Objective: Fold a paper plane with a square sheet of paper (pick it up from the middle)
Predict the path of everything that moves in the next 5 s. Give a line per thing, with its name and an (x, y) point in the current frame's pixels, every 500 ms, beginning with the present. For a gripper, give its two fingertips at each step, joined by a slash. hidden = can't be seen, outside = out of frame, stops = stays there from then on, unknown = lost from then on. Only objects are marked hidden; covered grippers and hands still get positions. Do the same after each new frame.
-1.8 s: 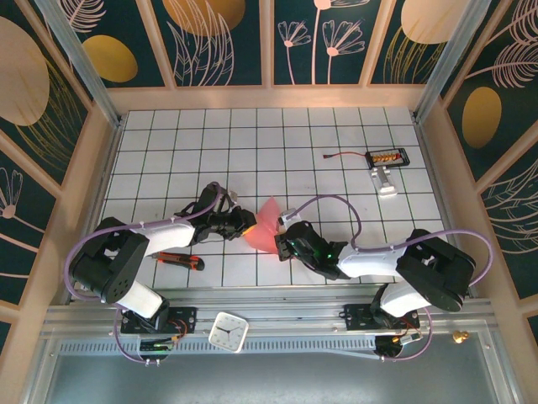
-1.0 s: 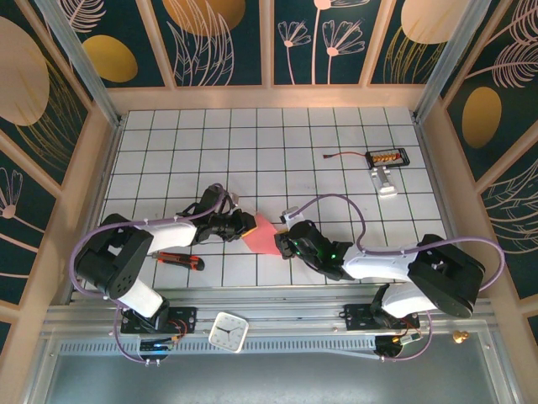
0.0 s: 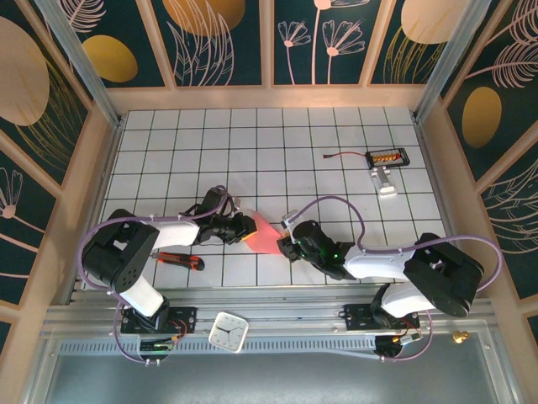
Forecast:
pink folded paper: (263, 234) (263, 233) (263, 232) (265, 229) (270, 226) (275, 222) (272, 222) (269, 224) (266, 227) (266, 230) (268, 231)
robot's left gripper: (253, 233)/(257, 230) (253, 233)/(257, 230) (254, 234)/(258, 231) (254, 234)/(258, 231) (254, 235)/(257, 232) (262, 215)/(268, 211) (260, 217)/(266, 214) (259, 225)/(264, 223) (259, 227)/(263, 224) (259, 227)/(263, 225) (260, 220)/(263, 218)
robot's right gripper: (281, 239)/(287, 236) (282, 243)/(286, 240) (278, 240)/(282, 237) (275, 237)/(279, 235) (276, 236)/(277, 235) (297, 227)/(298, 226) (292, 232)/(292, 232) (282, 234)/(283, 233) (277, 237)/(278, 237) (280, 239)/(280, 239) (282, 241)/(282, 241)

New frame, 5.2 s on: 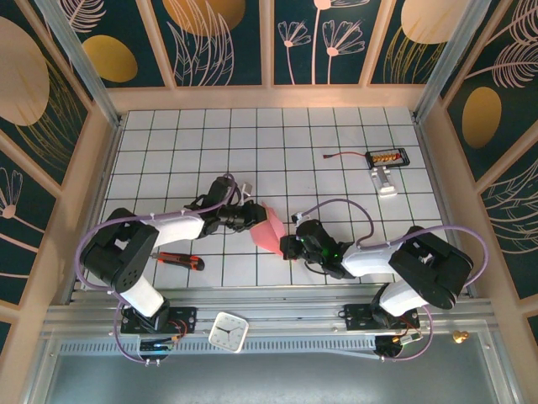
robot's left gripper: (265, 219)/(268, 217) (275, 216)/(277, 215) (276, 217)/(279, 216) (276, 220)/(279, 218) (276, 222)/(279, 221) (276, 222)/(279, 221) (276, 222)/(279, 222) (276, 223)/(279, 222) (276, 223)/(279, 222) (275, 223)/(280, 222) (271, 215)/(280, 213)
robot's right gripper: (282, 241)/(282, 241) (282, 241)/(282, 241) (281, 241)/(282, 241) (280, 242)/(283, 242) (279, 241)/(285, 241) (285, 230)/(293, 231) (282, 220)/(288, 222) (284, 221)/(289, 223) (283, 224)/(287, 226) stops

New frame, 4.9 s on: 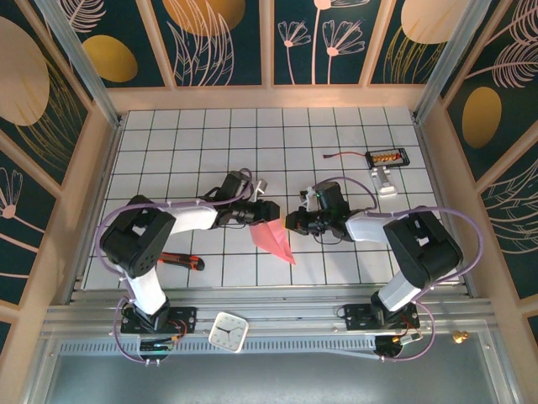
pink folded paper: (272, 235) (271, 233) (272, 234) (272, 234) (272, 235) (274, 235) (276, 235) (278, 236) (282, 236) stops
robot's left gripper: (273, 217)/(281, 215) (265, 221)/(270, 219) (267, 223)/(272, 222) (267, 225)/(272, 223) (267, 225)/(272, 223) (266, 225)/(273, 222) (264, 223)/(273, 220) (263, 222)/(274, 218) (261, 225)/(272, 221) stops
robot's right gripper: (283, 225)/(284, 225) (282, 224)/(282, 224) (282, 227)/(283, 227) (278, 226)/(280, 227) (278, 228)/(279, 228) (276, 236)/(277, 236) (281, 228)/(281, 228) (287, 232)/(288, 232) (291, 235)/(291, 235) (292, 234)/(292, 234) (295, 235)/(295, 235)

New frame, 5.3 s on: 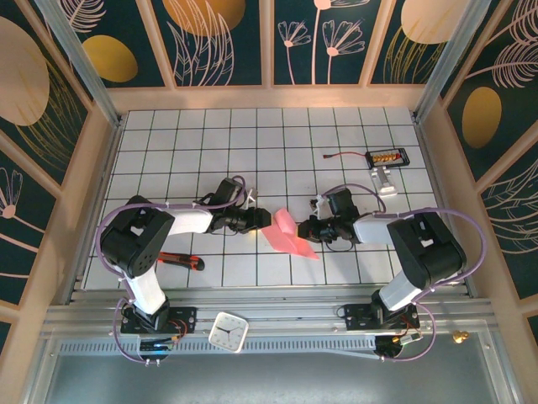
pink folded paper: (286, 236) (286, 231) (286, 229) (280, 225) (274, 222) (271, 220) (271, 218) (271, 218) (272, 217) stops
robot's left gripper: (261, 226)/(271, 223) (262, 226)/(271, 224) (262, 222)/(272, 220) (267, 218)/(272, 216) (263, 219)/(266, 218) (260, 225)/(260, 225) (263, 221)/(263, 221) stops
robot's right gripper: (296, 234)/(296, 235) (295, 228)/(295, 228) (294, 226)/(294, 226) (287, 221)/(287, 221) (282, 215)/(283, 215) (283, 215)/(283, 216) (279, 216)/(279, 216) (278, 213)/(278, 213) (282, 212)/(282, 212) (281, 211)/(282, 211) (283, 207)/(283, 207)

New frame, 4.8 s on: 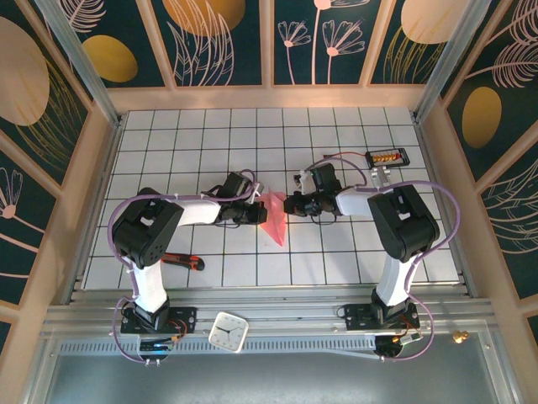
robot's right gripper: (283, 210)/(283, 210) (282, 208)/(283, 208) (283, 207)/(284, 207) (278, 206)/(280, 207) (272, 208)/(274, 208) (271, 205)/(273, 205) (275, 204)/(278, 205) (278, 204)/(282, 205) (280, 206)/(284, 207) (280, 203)/(281, 203) (279, 204)/(280, 204)

